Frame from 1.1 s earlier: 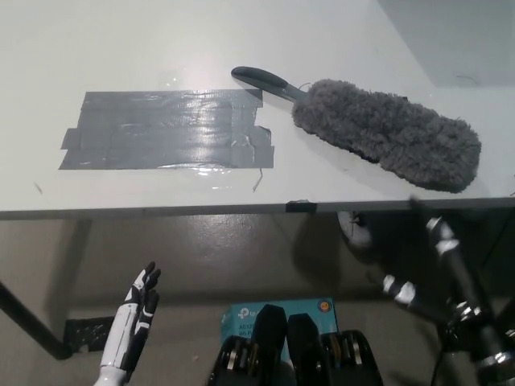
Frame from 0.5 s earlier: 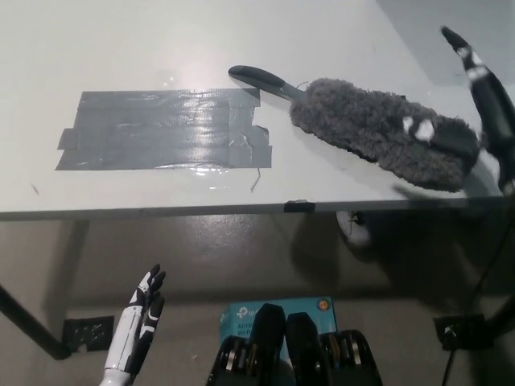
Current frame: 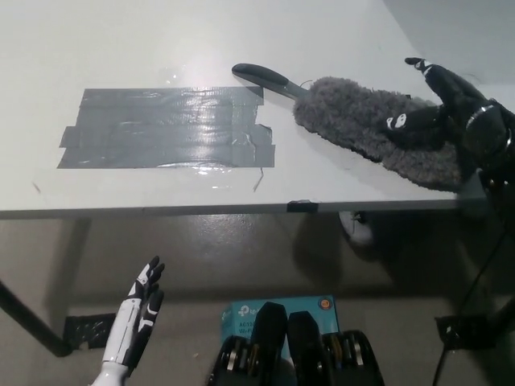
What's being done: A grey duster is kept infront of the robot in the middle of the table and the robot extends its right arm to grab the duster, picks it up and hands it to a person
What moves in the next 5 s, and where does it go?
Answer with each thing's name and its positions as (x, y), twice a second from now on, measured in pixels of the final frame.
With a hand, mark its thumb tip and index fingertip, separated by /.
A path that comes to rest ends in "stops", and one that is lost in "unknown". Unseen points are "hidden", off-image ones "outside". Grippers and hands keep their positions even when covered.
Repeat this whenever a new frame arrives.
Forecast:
grey fluffy duster: (370, 129) (370, 129) (370, 127) (365, 127) (358, 126) (365, 111) (373, 109) (366, 100) (354, 99) (343, 125) (326, 151)
left robot hand: (159, 291)/(157, 257) (163, 285)/(160, 250) (164, 281)/(160, 245) (165, 274)/(161, 237) (167, 264)/(163, 227) (166, 257)/(163, 220) (165, 253)/(162, 216) (166, 254)/(162, 218) (166, 255)/(162, 221) stops
right robot hand: (378, 126)/(406, 60) (356, 109)/(377, 46) (378, 153)/(409, 109) (369, 156)/(398, 117) (356, 155)/(381, 121) (373, 151)/(386, 125) (382, 142)/(398, 109) (369, 126)/(389, 107) (349, 126)/(375, 106) (337, 153)/(358, 142) (320, 178)/(340, 171)
human hand: outside outside outside outside outside outside outside outside (312, 8)/(328, 2) (298, 14)/(283, 10) (295, 23)/(312, 9)

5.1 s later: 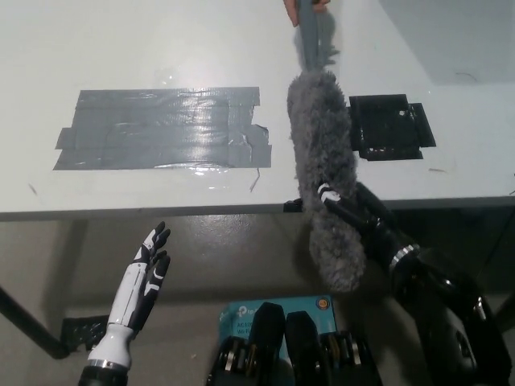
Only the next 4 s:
grey fluffy duster: (322, 155) (317, 169) (311, 161) (304, 138) (290, 101) hidden hidden hidden hidden
left robot hand: (166, 256)/(163, 223) (166, 256)/(163, 223) (167, 249)/(165, 214) (167, 236)/(165, 203) (168, 237)/(164, 202) (170, 239)/(163, 202) (168, 241)/(162, 205) (165, 245)/(161, 212) (163, 249)/(159, 216)
right robot hand: (316, 183)/(336, 176) (307, 194)/(327, 188) (304, 184)/(320, 179) (299, 154)/(285, 146) (315, 166)/(282, 144) (351, 204)/(308, 160) (377, 252)/(342, 204) (377, 275)/(356, 231) (360, 287)/(378, 236)
human hand: (295, 24)/(322, 9) (300, 31)/(317, 4) (296, 22)/(312, 2) (296, 6)/(311, 0) outside outside outside outside outside

